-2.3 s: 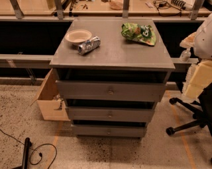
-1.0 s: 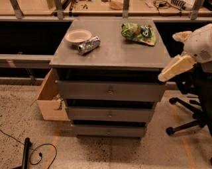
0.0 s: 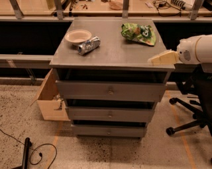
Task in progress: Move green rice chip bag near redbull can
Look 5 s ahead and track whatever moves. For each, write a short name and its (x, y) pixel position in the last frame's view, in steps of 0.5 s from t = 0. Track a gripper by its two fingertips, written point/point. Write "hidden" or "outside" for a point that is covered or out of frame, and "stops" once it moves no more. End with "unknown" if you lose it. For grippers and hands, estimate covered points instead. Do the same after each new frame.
green rice chip bag: (138, 34) (138, 34) (138, 34) (138, 34) (138, 34) (138, 34) (138, 34) (138, 34) (135, 34) (131, 35) (123, 39)
robot gripper: (149, 61)/(180, 41) (144, 60)/(175, 39) (137, 55)/(168, 35) (134, 48)/(165, 31) (132, 42)/(163, 27) (130, 37)/(161, 24) (130, 38)/(158, 26) (132, 40)/(152, 30) (132, 40)/(143, 32) (129, 40)/(135, 34) (122, 45)/(127, 37)

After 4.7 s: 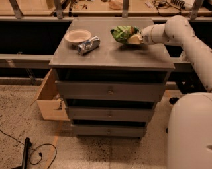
green rice chip bag: (128, 35) (120, 40) (115, 42) (110, 43) (106, 45) (104, 47) (103, 48) (102, 48) (100, 46) (101, 46) (103, 49)
robot gripper: (127, 41)/(132, 34) (120, 47)/(125, 38) (115, 49)/(119, 40) (109, 51)/(114, 41) (105, 53)/(110, 43) (104, 55)/(110, 43) (102, 56)/(109, 44) (101, 56)/(107, 44) (99, 53)/(105, 43) (100, 54)/(110, 41) (103, 56)/(122, 36)

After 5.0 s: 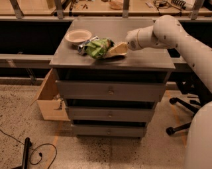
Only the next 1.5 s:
robot gripper: (103, 56)/(122, 36) (110, 57)/(129, 34) (120, 54)/(143, 32) (128, 50)/(154, 32)

